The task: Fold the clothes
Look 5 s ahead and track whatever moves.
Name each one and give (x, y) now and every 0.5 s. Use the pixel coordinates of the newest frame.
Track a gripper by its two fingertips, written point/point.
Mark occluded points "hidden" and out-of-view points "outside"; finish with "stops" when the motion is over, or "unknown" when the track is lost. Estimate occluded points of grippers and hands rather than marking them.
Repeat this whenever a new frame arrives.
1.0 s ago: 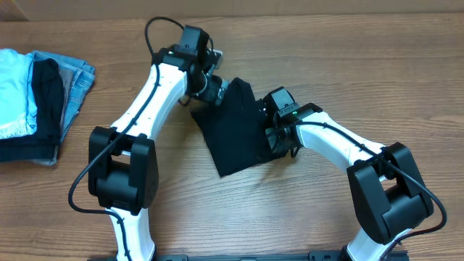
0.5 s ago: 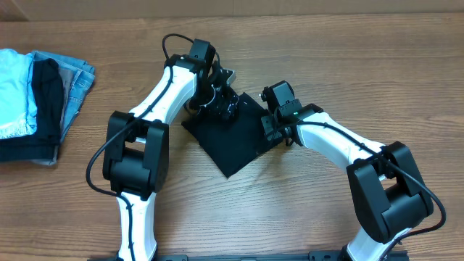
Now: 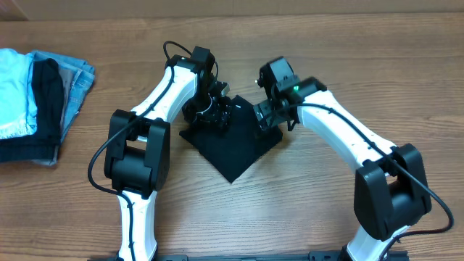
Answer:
folded black garment: (231, 136) (231, 134) (231, 134) (223, 131) (144, 98) (44, 79) (26, 81) (14, 68) (9, 78) (10, 87) (10, 87)
robot's left gripper: (206, 123)/(228, 127) (181, 92)/(211, 98) (196, 112)/(221, 117) (219, 125)/(220, 125) (127, 77)/(129, 78) (14, 77)/(15, 76) (0, 82)/(2, 81) outside outside outside (134, 59)/(171, 59)
robot's right gripper: (263, 119)/(289, 107) (255, 121)/(266, 117) (250, 134)/(260, 130) (250, 133)/(258, 131) (280, 107)/(291, 104) (282, 111)/(293, 109) (283, 115)/(295, 112) (283, 114)/(294, 111) (283, 114)/(294, 112) (266, 108)/(297, 100) (299, 70)/(331, 75)

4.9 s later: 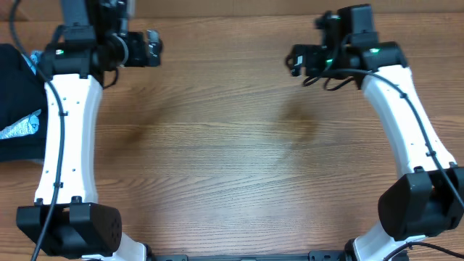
robot's left gripper: (124, 47)/(162, 47) (107, 103)/(157, 117) (110, 167)/(157, 177) (110, 168)/(157, 178) (110, 168)/(157, 178) (110, 168)/(157, 178) (110, 168)/(157, 178) (136, 157)/(175, 165) (134, 150)/(172, 156) stops
robot's right gripper: (289, 64)/(321, 66) (323, 102)/(361, 104) (320, 133)/(355, 137) (327, 127)/(365, 130) (330, 144)/(367, 138) (325, 149)/(361, 144) stops

